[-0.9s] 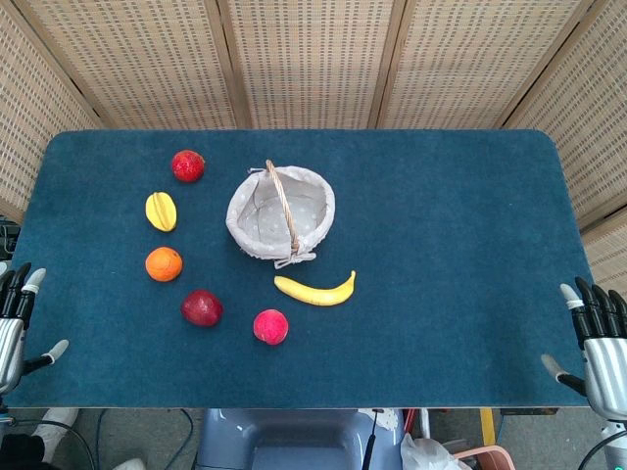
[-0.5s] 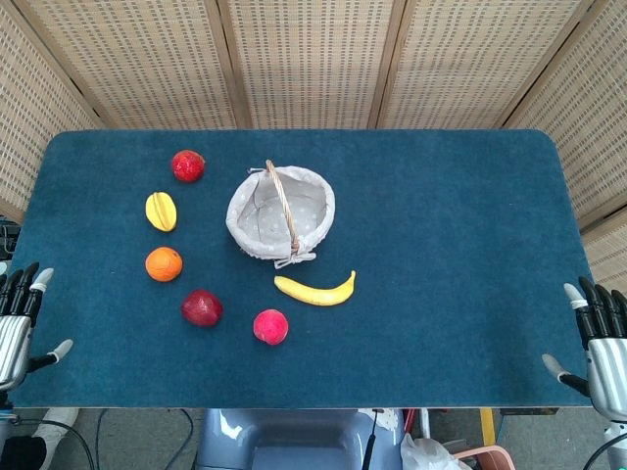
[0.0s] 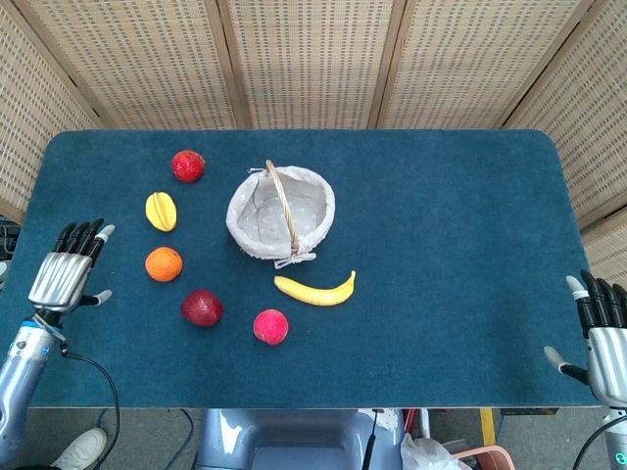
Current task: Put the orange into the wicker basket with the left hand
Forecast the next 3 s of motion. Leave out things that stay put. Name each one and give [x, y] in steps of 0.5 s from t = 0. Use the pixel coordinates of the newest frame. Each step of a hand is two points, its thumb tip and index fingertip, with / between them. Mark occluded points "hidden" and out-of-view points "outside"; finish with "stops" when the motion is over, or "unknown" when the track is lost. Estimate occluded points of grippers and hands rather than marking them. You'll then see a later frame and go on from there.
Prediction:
orange: [164, 264] [164, 264] [162, 253] [198, 208] [254, 202] [303, 220] [287, 219]
left robot hand: [110, 293]/[113, 227] [162, 286]/[172, 240] [177, 270]/[179, 241] [217, 223]/[214, 195] [255, 214]/[251, 175] [220, 225]/[206, 151] [114, 268]/[91, 194]
right robot hand: [547, 349]/[568, 277] [547, 344]/[568, 275] [547, 344]/[571, 274] [555, 342]/[581, 271] [563, 339]/[593, 268] [557, 341]/[586, 271] [549, 348]/[574, 276]

